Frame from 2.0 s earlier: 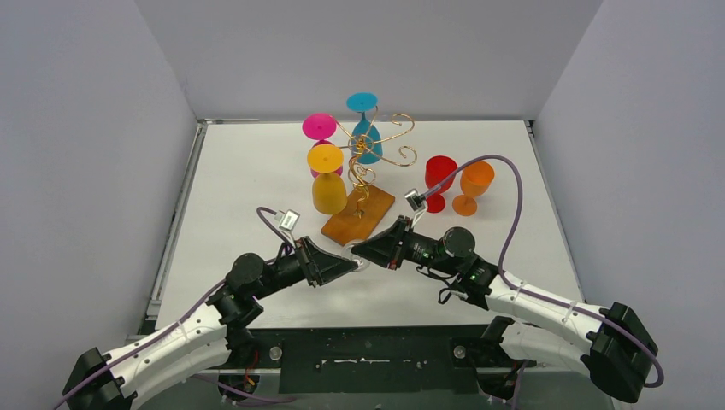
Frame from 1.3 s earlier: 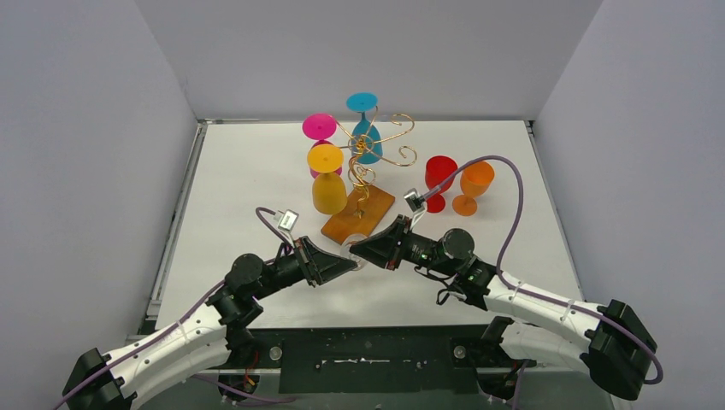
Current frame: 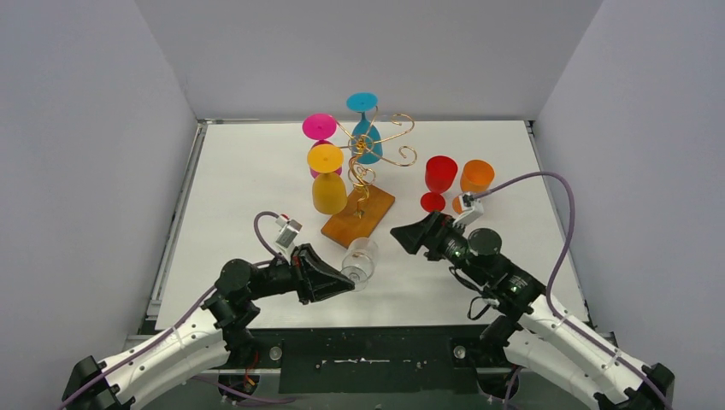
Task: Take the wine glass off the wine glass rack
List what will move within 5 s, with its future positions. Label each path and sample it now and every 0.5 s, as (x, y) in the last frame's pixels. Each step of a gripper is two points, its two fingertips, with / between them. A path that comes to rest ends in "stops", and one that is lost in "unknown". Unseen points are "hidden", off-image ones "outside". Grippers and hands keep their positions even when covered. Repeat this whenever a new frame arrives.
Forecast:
robot's left gripper: (354, 282)/(354, 283) (357, 288)/(357, 289) (355, 287)/(353, 289) (356, 291)/(355, 293) (360, 295)/(360, 297) (349, 285)/(350, 288) (351, 289)/(351, 292) (354, 293)/(354, 296) (356, 288)/(356, 291) stops
robot's right gripper: (392, 230)/(414, 233) (399, 232)/(396, 230) (387, 255)/(381, 249) (387, 257)/(379, 252) (383, 244)/(390, 225) (382, 248)/(395, 229) (378, 245)/(390, 229) (372, 247)/(381, 233) (358, 260)/(367, 249) (354, 257)/(361, 250) (351, 260)/(356, 255)

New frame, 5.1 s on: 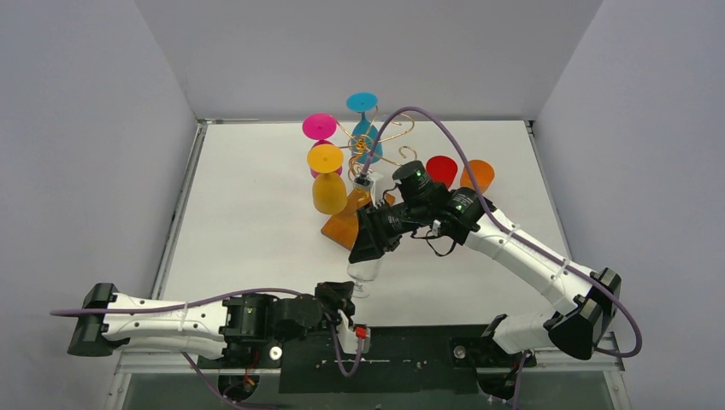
clear wine glass: (365, 265) (364, 265) (364, 265) (365, 264) (375, 261) (400, 247) (423, 247) hidden hidden hidden hidden
robot's left gripper: (354, 283)/(353, 286) (352, 282)/(352, 284) (351, 282)/(351, 284) (354, 276)/(354, 287) (352, 270)/(356, 299) (340, 265)/(357, 304) (309, 250)/(340, 278) (285, 241)/(320, 253) (256, 233)/(293, 236) (264, 236)/(301, 241) (263, 236)/(300, 240)
robot's right gripper: (350, 261)/(356, 255) (348, 263)/(355, 256) (350, 259)/(353, 257) (353, 262)/(355, 260) (363, 257)/(365, 255) (391, 235)/(394, 234) (440, 231)/(445, 231) (479, 223)/(484, 224) (483, 220)/(487, 221) (467, 212)/(471, 213) (469, 213)/(473, 214)

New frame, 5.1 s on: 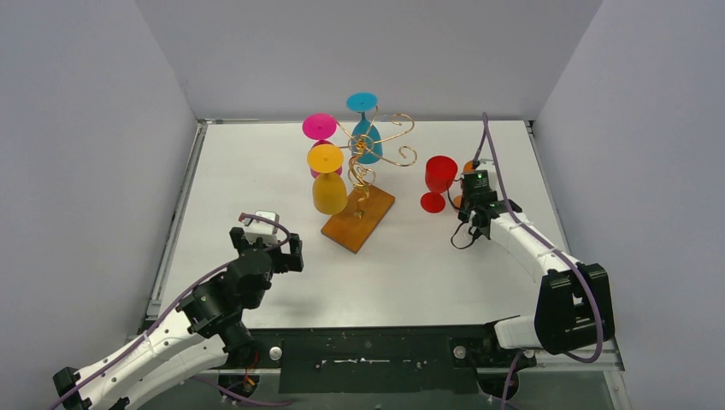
robot's left gripper: (263, 236)/(300, 240) (265, 237)/(301, 241) (265, 236)/(301, 241) (265, 236)/(301, 241) (265, 236)/(301, 241) (265, 236)/(301, 241) (265, 236)/(302, 241) (265, 236)/(302, 241) (272, 237)/(308, 245) (280, 216)/(313, 221) (294, 198)/(326, 199)
robot's right gripper: (469, 213)/(473, 213) (469, 210)/(474, 211) (466, 204)/(470, 205) (467, 205)/(471, 205) (468, 199)/(472, 200) (467, 203)/(470, 203) (466, 206)/(471, 206) (459, 199)/(479, 201) (450, 204)/(475, 209) (441, 215)/(458, 222) (441, 214)/(458, 224)

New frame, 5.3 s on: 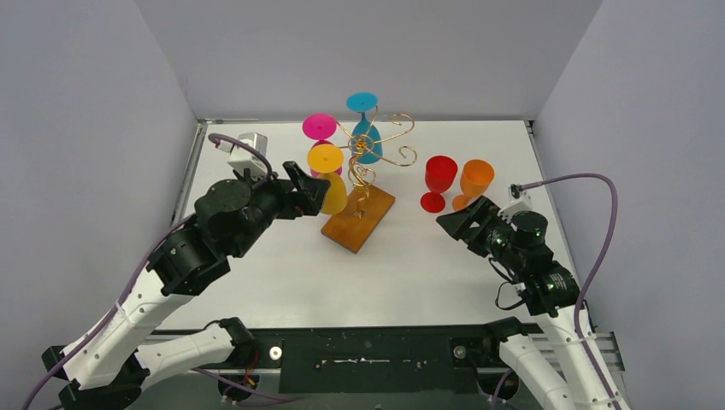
yellow wine glass: (327, 181) (327, 181) (327, 181) (326, 178) (325, 175) (322, 170) (320, 165) (320, 164) (324, 158) stops
pink wine glass: (324, 146) (324, 146) (324, 146) (323, 145) (323, 143) (325, 138) (326, 133) (326, 131) (322, 126) (310, 133) (323, 134)
robot's left gripper: (295, 181)/(327, 180) (292, 158)/(311, 152) (302, 160)/(317, 157) (308, 159)/(314, 158) (308, 158)/(310, 157) (308, 159)/(310, 159) (309, 161)/(311, 161) (310, 164)/(311, 164) (307, 164)/(308, 164) (302, 170)/(309, 169) (285, 177)/(302, 176)
robot's right gripper: (439, 219)/(456, 230) (439, 220)/(457, 231) (439, 220)/(457, 232) (440, 218)/(458, 229) (435, 179)/(447, 182) (333, 171)/(352, 167) (324, 165)/(347, 160) (329, 157)/(347, 153) (332, 158)/(334, 157) (329, 158)/(330, 158) (332, 149)/(334, 150)

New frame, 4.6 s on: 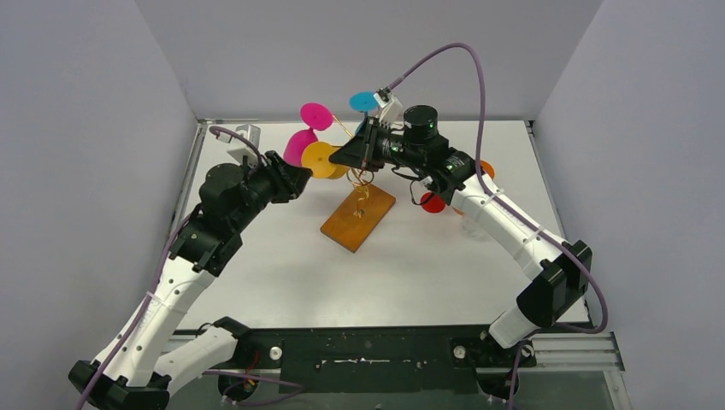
pink wine glass: (307, 136) (325, 135) (336, 142) (340, 145) (343, 143) (346, 140) (349, 140) (352, 141) (347, 141) (321, 142) (292, 149)
robot's left gripper: (300, 170)/(309, 169) (281, 182)/(299, 181) (265, 225)/(289, 225) (262, 238)/(286, 238) stops
robot's right gripper: (331, 158)/(333, 158) (332, 148)/(333, 148) (327, 145)/(328, 146) (318, 146)/(319, 147) (317, 143)/(319, 144) (323, 138)/(324, 139) (327, 141)/(328, 142) (334, 144)/(336, 145) (337, 143)/(338, 144) (332, 142)/(333, 144) (331, 146)/(331, 147)

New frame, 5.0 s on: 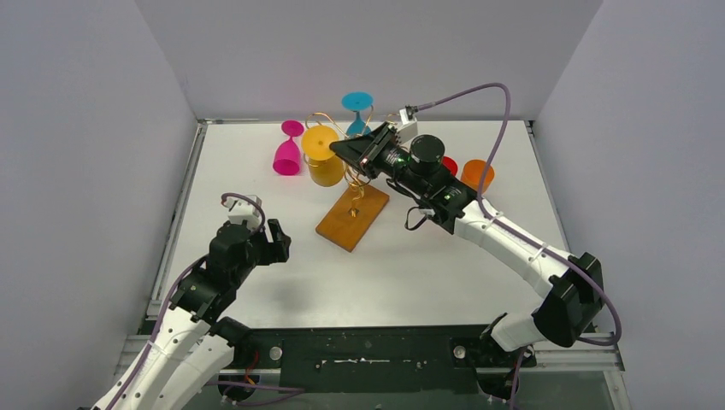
yellow wine glass: (323, 157) (318, 165) (315, 171) (317, 171) (314, 179) (311, 187) (320, 187) (331, 185) stops
pink wine glass: (289, 149) (257, 149) (234, 147) (209, 142) (202, 141) (198, 140) stops
blue wine glass: (358, 129) (340, 129) (325, 130) (327, 130) (322, 131) (317, 132) stops
gold wire rack with wooden base: (352, 181) (344, 181) (338, 181) stops
robot's left gripper: (263, 238)/(288, 238) (252, 236)/(279, 233) (246, 235)/(279, 231) (206, 204)/(237, 187) (185, 184)/(207, 162) (187, 161)/(203, 142) (186, 153)/(201, 135) (187, 155)/(202, 138) (181, 150)/(195, 133) (186, 145)/(195, 134) (186, 146)/(196, 132)
robot's right gripper: (331, 147)/(331, 148) (324, 159)/(325, 160) (326, 161)/(327, 162) (330, 161)/(331, 162) (328, 163)/(329, 163) (327, 175)/(329, 175) (327, 177)/(329, 176) (335, 171)/(339, 164) (363, 175)/(372, 157) (363, 176)/(375, 160) (366, 176)/(379, 160)

